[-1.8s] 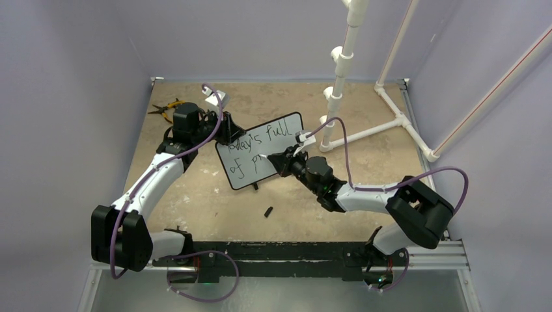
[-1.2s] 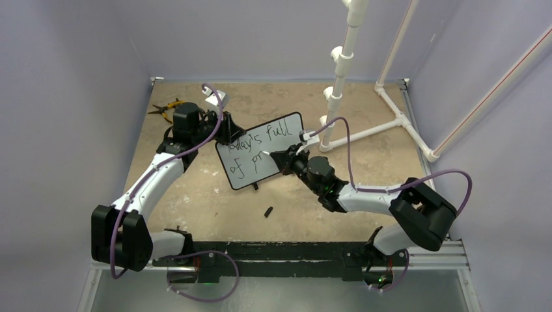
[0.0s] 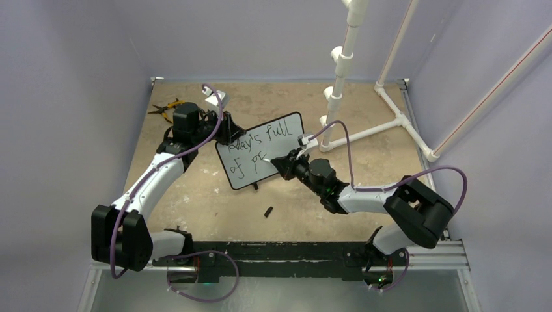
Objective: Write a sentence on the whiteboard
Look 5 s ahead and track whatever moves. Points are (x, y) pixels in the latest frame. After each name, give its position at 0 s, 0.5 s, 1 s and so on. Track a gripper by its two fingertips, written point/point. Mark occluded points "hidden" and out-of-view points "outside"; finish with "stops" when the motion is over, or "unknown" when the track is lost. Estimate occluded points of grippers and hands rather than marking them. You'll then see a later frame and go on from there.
white marker pen: (279, 164) (281, 163) (283, 161) (282, 158) (284, 157) (286, 160) (284, 158) (286, 159) (289, 162) (289, 158) (289, 154)
robot's right gripper: (273, 159)/(274, 158) (275, 159)/(277, 159) (277, 156)/(278, 155) (276, 154)/(277, 153) (279, 151)/(280, 151) (281, 158)/(282, 158) (279, 152)/(280, 151) (280, 151)/(281, 151) (283, 157)/(284, 157) (281, 152)/(282, 152) (286, 146)/(287, 146)

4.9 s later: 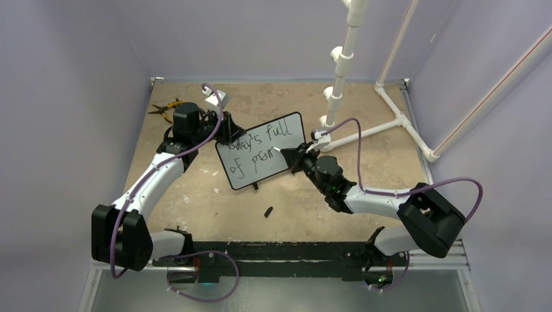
white marker pen: (288, 154) (291, 153) (294, 160) (298, 154) (297, 155) (298, 156) (300, 159) (301, 156) (302, 153) stops
robot's right gripper: (283, 149)/(284, 148) (286, 147)/(287, 147) (288, 155)/(289, 155) (292, 149)/(293, 149) (291, 150)/(292, 150) (291, 150)/(292, 150) (294, 155)/(295, 154) (291, 146)/(292, 146) stops

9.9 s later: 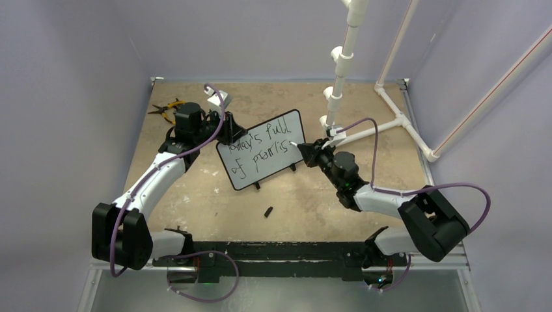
white marker pen: (304, 150) (305, 152) (307, 153) (310, 154) (312, 154) (315, 152) (317, 153) (307, 169) (303, 175) (299, 180) (297, 175)
robot's left gripper: (245, 130)/(247, 131) (245, 130)/(247, 131) (245, 129)/(247, 131) (245, 130)/(248, 131) (245, 130)/(248, 131) (244, 130)/(248, 132) (233, 129)/(246, 135) (262, 144)/(271, 157) (284, 181)/(288, 195) (294, 195)/(294, 196) (292, 192)/(293, 193)
robot's right gripper: (299, 144)/(301, 143) (299, 146)/(301, 146) (300, 148)/(302, 148) (307, 147)/(308, 147) (308, 148)/(309, 148) (308, 147)/(309, 147) (312, 148)/(313, 148) (302, 164)/(303, 164) (292, 180)/(292, 179) (291, 183)/(292, 182) (294, 180)/(301, 172)

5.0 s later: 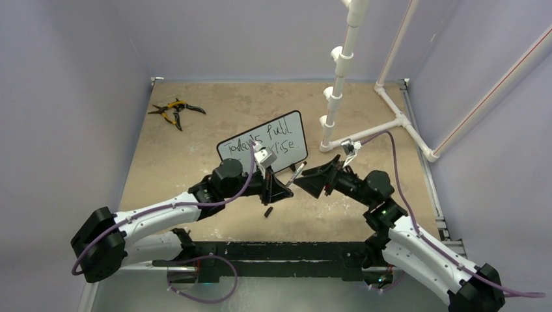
white marker pen: (297, 174) (297, 170) (298, 168) (301, 169) (305, 169) (307, 169) (307, 170) (306, 177) (304, 184) stops
black marker cap: (268, 212) (268, 212) (268, 212) (268, 212) (268, 212) hidden hidden hidden (286, 206) stops
robot's left gripper: (292, 192)/(293, 193) (297, 185)/(298, 186) (299, 184)/(299, 185) (286, 180)/(293, 186) (263, 203)/(270, 207) (265, 210)/(271, 214) (269, 213)/(271, 213) (278, 206)/(279, 207) (287, 206)/(288, 207) stops
robot's right gripper: (294, 179)/(302, 171) (290, 165)/(297, 161) (294, 160)/(294, 160) (296, 160)/(297, 159) (306, 155)/(306, 154) (306, 156)/(307, 156) (306, 158)/(307, 157) (305, 172)/(305, 172) stops

